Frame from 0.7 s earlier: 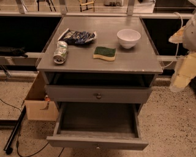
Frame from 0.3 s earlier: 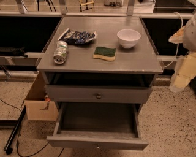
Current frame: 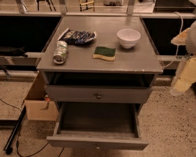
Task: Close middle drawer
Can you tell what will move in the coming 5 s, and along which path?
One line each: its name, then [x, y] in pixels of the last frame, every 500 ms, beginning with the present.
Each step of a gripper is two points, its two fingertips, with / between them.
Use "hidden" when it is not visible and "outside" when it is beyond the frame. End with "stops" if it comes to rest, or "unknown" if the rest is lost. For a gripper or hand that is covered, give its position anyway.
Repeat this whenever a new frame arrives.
robot gripper: [174, 94]/[172, 42] [166, 114]/[174, 62] [160, 127]/[172, 76] [154, 137]/[167, 87] [145, 142]/[161, 96] [128, 148]/[148, 108] [123, 147]/[140, 116] [122, 144]/[136, 120] [122, 141]/[132, 125] [123, 135]/[127, 129] [124, 135]/[127, 130]

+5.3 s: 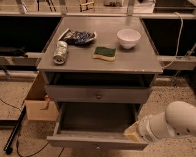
gray wooden drawer: [98, 126] [98, 126] [98, 126] [98, 126] [98, 126] [98, 126] [98, 126] [98, 125] [98, 124] [98, 118] [98, 113]
robot gripper: [124, 134]/[127, 130] [121, 143]/[123, 139] [117, 151]/[120, 147] [114, 153]/[117, 149] [111, 155]/[114, 152] [111, 154]/[114, 151] [111, 154]/[114, 151] [110, 154]/[114, 151] [108, 156]/[111, 152] [107, 150]/[110, 147] [107, 135]/[110, 132]

